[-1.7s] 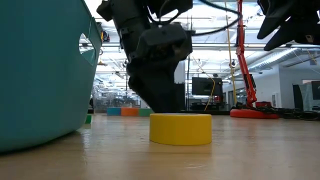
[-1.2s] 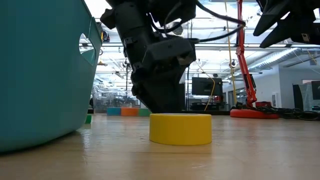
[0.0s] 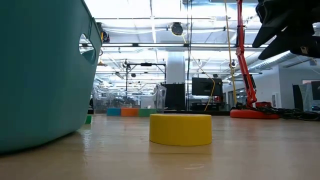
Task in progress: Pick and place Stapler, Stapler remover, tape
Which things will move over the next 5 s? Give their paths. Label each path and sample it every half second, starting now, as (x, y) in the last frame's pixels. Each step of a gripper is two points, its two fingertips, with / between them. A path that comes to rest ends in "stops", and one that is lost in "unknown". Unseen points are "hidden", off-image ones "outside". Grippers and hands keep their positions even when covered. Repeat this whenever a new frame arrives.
yellow tape roll: (181, 129) (181, 129) (181, 129) (181, 129) (181, 129) (181, 129) (172, 109) (160, 84) (153, 76) (152, 95) (156, 100)
clear plastic bin: (129, 100) (129, 100) (129, 100) (129, 100) (129, 100) (129, 100) (129, 100) (129, 100) (131, 99) (135, 97) (144, 100)
blue tape roll: (114, 111) (114, 111) (114, 111) (114, 111) (114, 111) (114, 111) (114, 111) (114, 111) (115, 109) (117, 103) (128, 110)
orange tape roll: (130, 112) (130, 112) (130, 112) (130, 112) (130, 112) (130, 112) (130, 112) (130, 112) (131, 110) (132, 107) (147, 110)
pale green tape roll: (147, 112) (147, 112) (147, 112) (147, 112) (147, 112) (147, 112) (147, 112) (147, 112) (148, 112) (149, 111) (162, 112)
right gripper: (253, 47)/(258, 59) (245, 46)/(250, 57) (236, 35)/(242, 48) (217, 29)/(223, 46) (204, 58)/(205, 68) (197, 106)/(193, 102) (183, 99)/(181, 96) (168, 79)/(169, 81) (157, 75)/(161, 79) (155, 95)/(158, 96) (158, 98)/(162, 99)

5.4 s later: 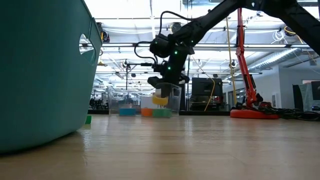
yellow tape roll: (160, 100) (167, 103) hidden hidden hidden hidden hidden hidden hidden hidden hidden
clear plastic bin: (145, 100) (150, 101) stops
blue tape roll: (127, 111) (133, 111) stops
orange tape roll: (149, 112) (154, 112) stops
pale green tape roll: (162, 112) (168, 112) stops
left gripper: outside outside outside (70, 82)/(87, 82) (54, 86)/(73, 86) (56, 101)/(75, 100) (67, 116)/(80, 114) (74, 122)/(80, 120) outside outside outside
right gripper: (162, 98)/(166, 98) (170, 100)/(173, 100) (167, 85)/(175, 84) (177, 33)/(179, 34) (182, 28)/(184, 29) (183, 25)/(186, 26) (182, 25)/(185, 26) (181, 28)/(184, 30) (180, 38)/(184, 41) (179, 48)/(183, 52) (174, 64)/(178, 67)

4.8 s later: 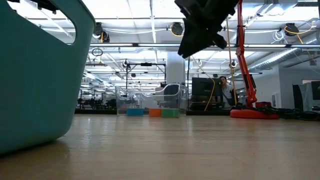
left gripper: outside (40, 50)/(46, 49) (42, 57)/(62, 55) (50, 57)/(69, 55) (59, 53)/(78, 51) (86, 47)/(97, 45) (104, 45)/(108, 43) (116, 43)/(120, 40) outside outside outside
right gripper: (178, 54)/(183, 58) (169, 79)/(170, 81) (161, 99)/(163, 100) (162, 84)/(165, 85) (163, 35)/(165, 37) (201, 23)/(202, 25) (234, 30)/(235, 32) (247, 36)/(247, 38) (248, 41)/(249, 43) stops

